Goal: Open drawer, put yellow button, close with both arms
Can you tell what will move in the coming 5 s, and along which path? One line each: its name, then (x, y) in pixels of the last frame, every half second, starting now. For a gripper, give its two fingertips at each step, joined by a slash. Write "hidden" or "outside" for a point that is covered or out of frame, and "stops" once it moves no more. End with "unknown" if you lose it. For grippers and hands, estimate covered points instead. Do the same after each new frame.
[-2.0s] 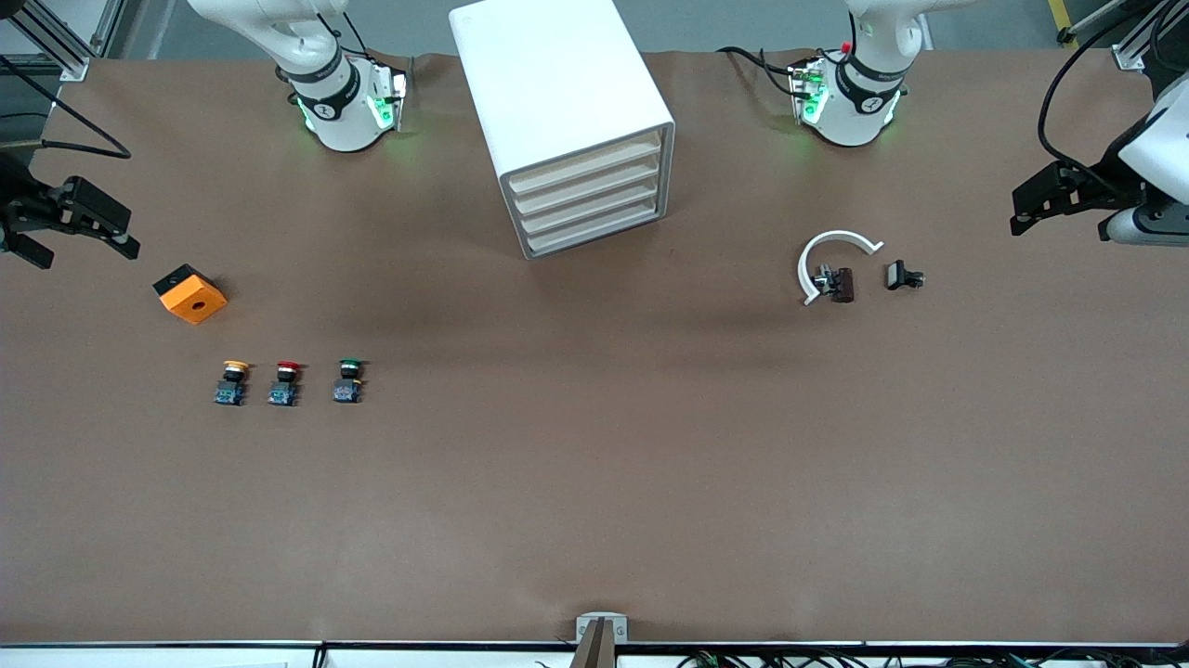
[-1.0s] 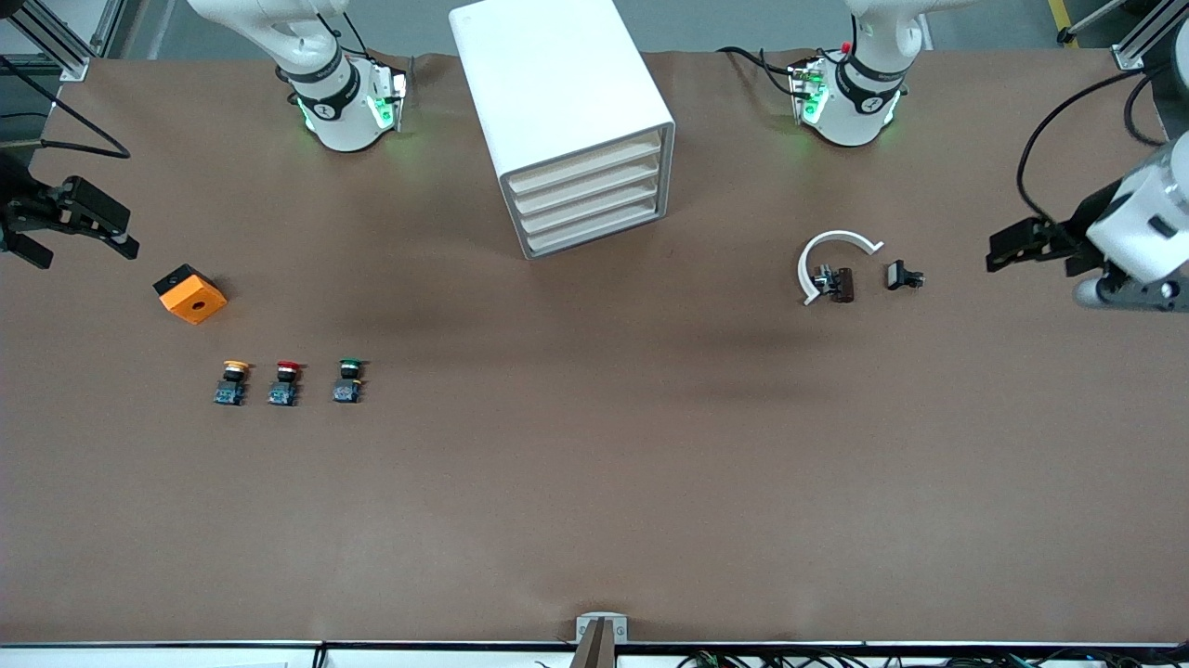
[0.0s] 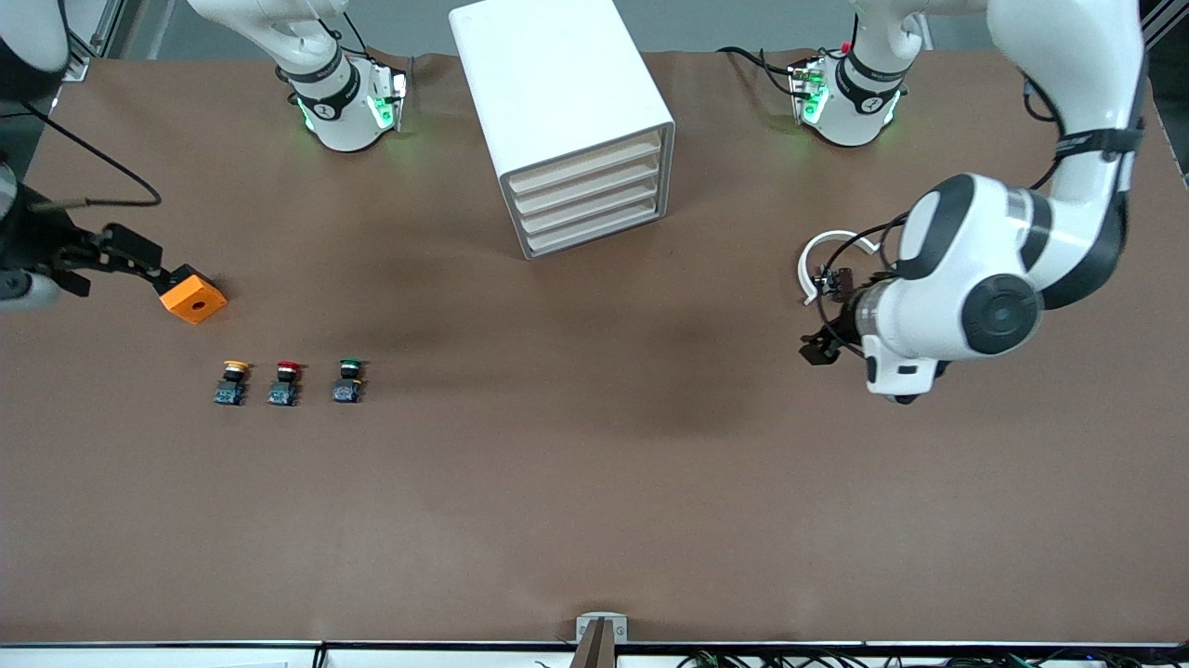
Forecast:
yellow push button: (232, 382) (232, 382) (232, 382) (232, 382) (232, 382) (232, 383) (232, 387) (232, 391) (248, 373) (280, 333) (312, 292)
white drawer: (567, 95) (567, 95) (567, 95) (567, 95) (567, 95) (568, 98) (572, 111) (576, 125) (580, 139) (585, 154) (590, 169)
robot's left gripper: (808, 340)/(849, 298) (733, 316)/(744, 263) (658, 277)/(664, 226) (607, 246)/(613, 200) (585, 211)/(589, 180) (586, 181)/(586, 157) (587, 171)/(586, 162) (592, 176)/(592, 170) (615, 217)/(615, 211) (629, 242)/(628, 236) (648, 275)/(647, 248)
robot's right gripper: (89, 287)/(162, 279) (107, 348)/(179, 343) (142, 397)/(203, 391) (173, 391)/(228, 386) (193, 387)/(244, 383) (196, 383)/(247, 379) (210, 389)/(244, 386) (211, 403)/(233, 401) (217, 410)/(240, 407) (220, 383)/(245, 379) (263, 315)/(290, 315)

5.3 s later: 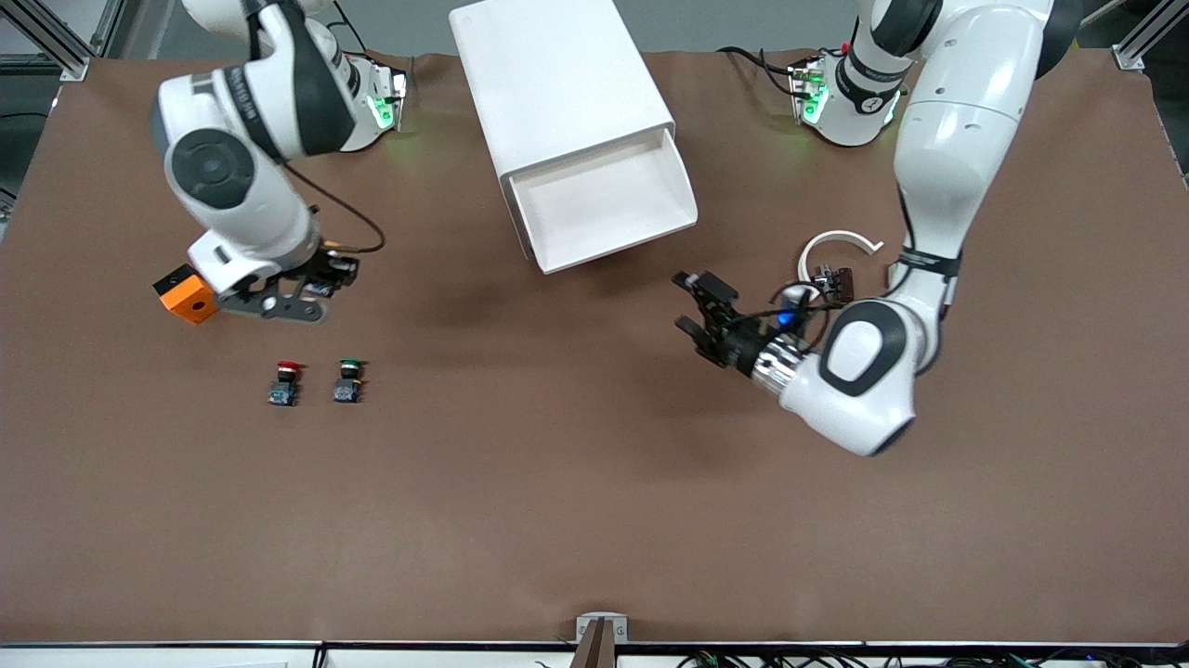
yellow push button: (331, 269) (435, 193) (532, 167) (583, 203) (610, 212) (610, 213) (609, 213) (609, 213) (609, 213) (602, 199) (592, 179)
white drawer: (593, 178) (593, 178) (593, 178) (593, 178) (593, 178) (593, 178) (593, 178) (593, 178) (593, 178) (588, 163) (581, 142)
robot's left gripper: (678, 319)/(676, 278) (765, 414)/(753, 368) (801, 430)/(789, 376) (827, 428)/(818, 367) (831, 412)/(834, 349) (792, 368)/(821, 313) (771, 343)/(811, 300) (678, 321)/(723, 287) (636, 277)/(683, 251) (630, 272)/(680, 254) (602, 242)/(651, 225)
robot's right gripper: (309, 277)/(335, 281) (410, 201)/(436, 211) (513, 161)/(534, 177) (564, 201)/(580, 220) (590, 209)/(605, 228) (590, 199)/(616, 231) (563, 184)/(603, 226) (454, 175)/(512, 207) (267, 203)/(335, 214) (179, 221)/(249, 223) (157, 231)/(230, 231)

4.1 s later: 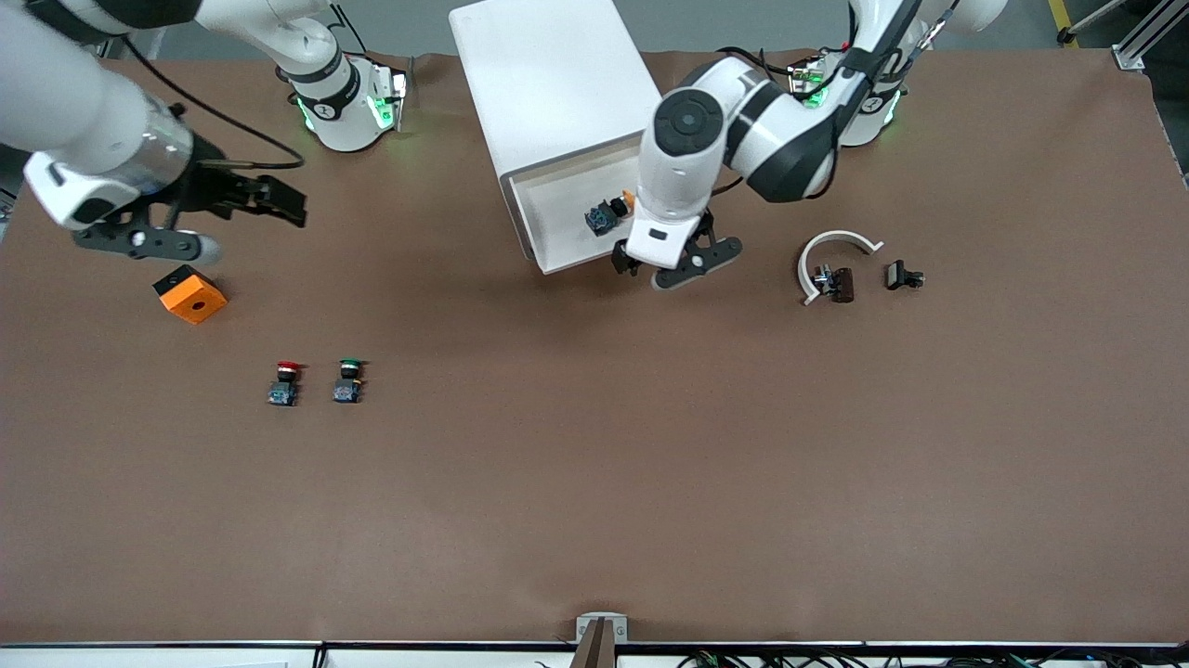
yellow push button: (609, 213) (600, 194) (590, 174) hidden hidden hidden hidden hidden hidden hidden hidden
white drawer: (593, 178) (586, 157) (579, 136) (574, 121) (571, 110) (568, 100) stops
robot's left gripper: (632, 270)/(682, 248) (623, 266)/(673, 249) (596, 234)/(645, 217) (578, 204)/(626, 188) (573, 196)/(619, 178) (583, 240)/(626, 214) (674, 357)/(714, 321) (764, 414)/(800, 371) (850, 396)/(891, 349) (879, 385)/(925, 340) (953, 319)/(1014, 286)
robot's right gripper: (232, 210)/(300, 217) (167, 225)/(239, 226) (147, 228)/(223, 228) (110, 214)/(187, 211) (96, 212)/(174, 210) (81, 209)/(161, 208) (80, 211)/(160, 210) (78, 222)/(158, 221) stops

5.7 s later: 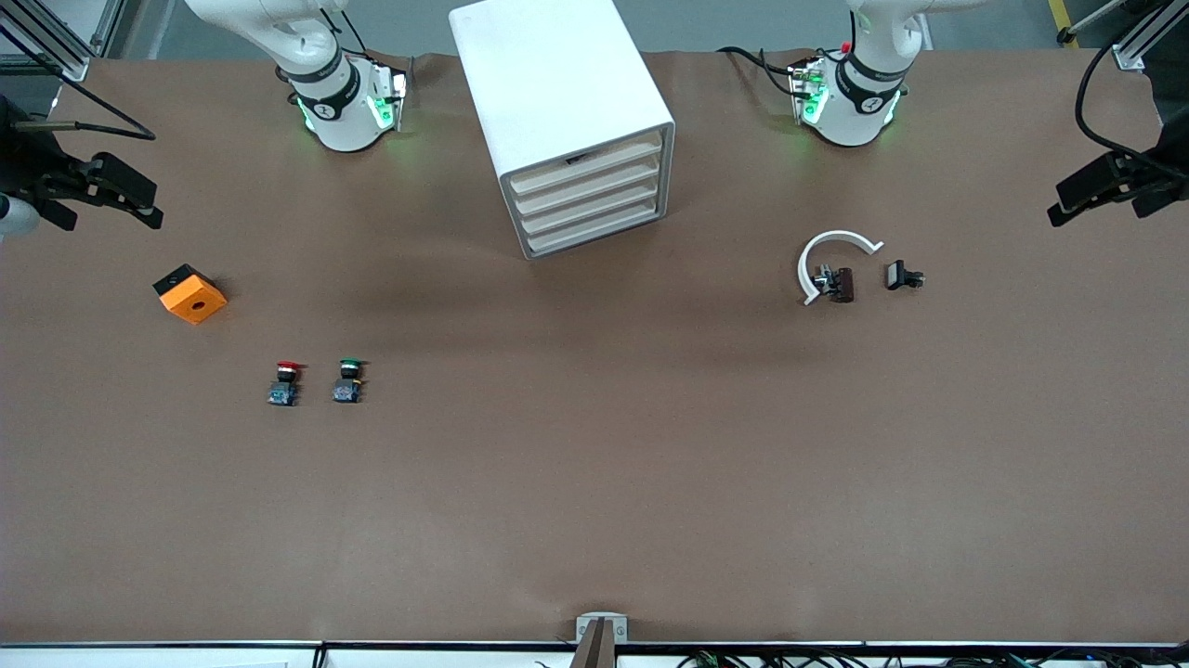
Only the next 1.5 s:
robot's left gripper: (1053, 222)/(1130, 213) (1029, 203)/(1106, 198) (1010, 195)/(1088, 194) (1004, 191)/(1081, 192)

